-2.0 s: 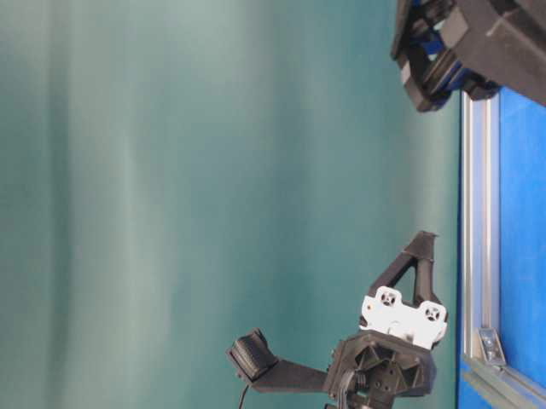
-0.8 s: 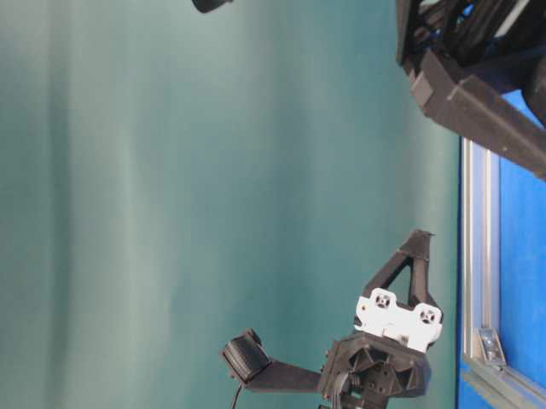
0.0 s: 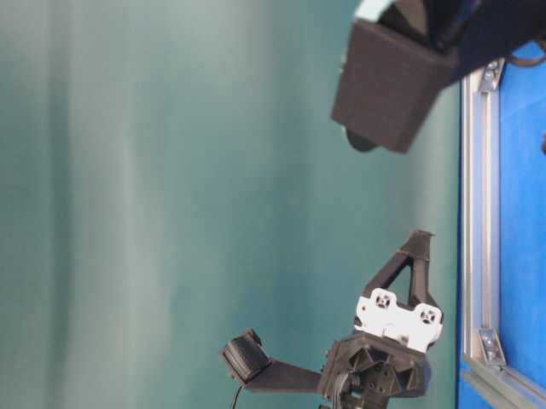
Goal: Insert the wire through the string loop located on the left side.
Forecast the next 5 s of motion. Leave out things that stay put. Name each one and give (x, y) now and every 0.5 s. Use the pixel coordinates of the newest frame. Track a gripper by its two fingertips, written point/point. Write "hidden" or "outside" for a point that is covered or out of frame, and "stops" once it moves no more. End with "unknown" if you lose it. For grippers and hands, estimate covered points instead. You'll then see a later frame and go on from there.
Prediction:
left gripper: (424, 232)/(421, 231) (428, 233)/(425, 233) (429, 235)/(425, 234) (429, 235)/(426, 234) (430, 235)/(427, 235) stops

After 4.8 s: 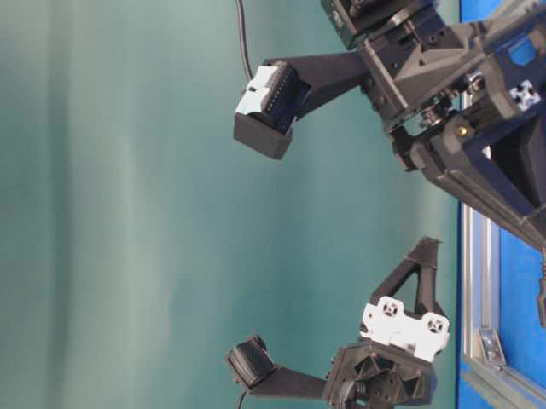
black wire with USB plug: (543, 297) (536, 317) (542, 371) (542, 372) (542, 373) (542, 373) (542, 373) hidden hidden hidden hidden
left gripper: (433, 239)/(429, 238) (433, 239)/(429, 239) (432, 239)/(428, 239) (432, 239)/(428, 239) (430, 240)/(427, 239) (426, 243)/(422, 242) (426, 243)/(422, 242) (426, 243)/(422, 242) (427, 245)/(424, 244) (425, 261)/(422, 260) (417, 332)/(413, 330)
right gripper: (543, 245)/(544, 244) (531, 262)/(537, 262) (544, 320)/(544, 319) (544, 321)/(544, 320) (544, 322)/(544, 320) (544, 322)/(544, 320) (544, 332)/(544, 330) (544, 379)/(544, 377) (544, 407)/(544, 406) outside outside

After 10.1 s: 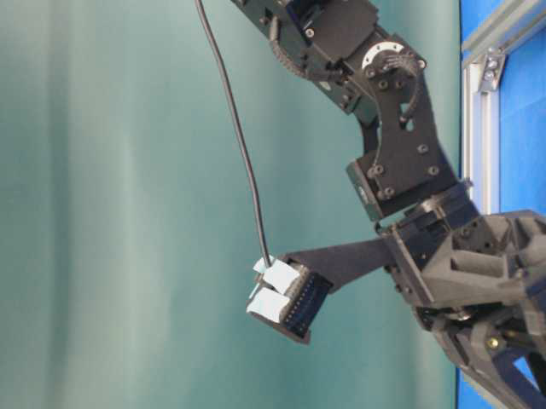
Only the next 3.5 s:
right gripper: outside outside (544, 403)/(544, 407) (544, 372)/(544, 398) (544, 355)/(544, 393) (541, 359)/(544, 398) (540, 360)/(544, 399) (532, 358)/(544, 396)

